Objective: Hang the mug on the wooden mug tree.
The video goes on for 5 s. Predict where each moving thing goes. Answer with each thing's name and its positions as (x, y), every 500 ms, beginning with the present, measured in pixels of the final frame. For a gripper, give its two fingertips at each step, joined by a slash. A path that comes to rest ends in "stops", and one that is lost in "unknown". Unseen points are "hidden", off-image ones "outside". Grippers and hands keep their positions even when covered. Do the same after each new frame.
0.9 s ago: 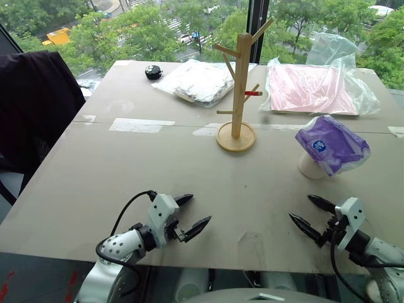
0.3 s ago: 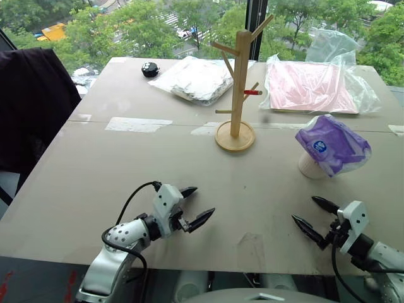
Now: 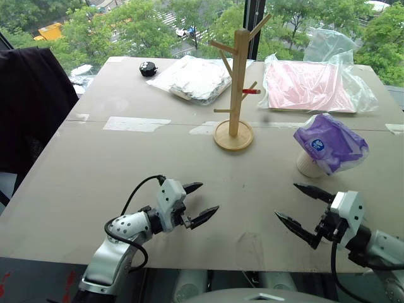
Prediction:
purple tissue pack: (333, 145) (333, 145) (334, 146) (362, 144) (390, 142) (398, 154) (392, 174) (386, 194) (386, 194) (386, 194) hidden
pale pink mug: (325, 157) (325, 157) (325, 157) (325, 157) (325, 157) (325, 157) (325, 157) (325, 157) (316, 152) (304, 145) (281, 128)
left gripper: (203, 184)/(219, 206) (228, 142)/(241, 174) (232, 139)/(244, 172) (250, 129)/(260, 166) (268, 120)/(276, 160) (278, 123)/(286, 164) (272, 127)/(280, 165) (265, 132)/(274, 166) (253, 133)/(267, 161) (242, 133)/(261, 155) (223, 126)/(246, 145)
right gripper: (293, 184)/(274, 211) (336, 110)/(306, 136) (325, 138)/(309, 148) (357, 134)/(344, 143) (389, 130)/(379, 138) outside outside (361, 159)/(335, 167) (344, 149)/(328, 155) (324, 136)/(321, 141) (304, 107)/(296, 120)

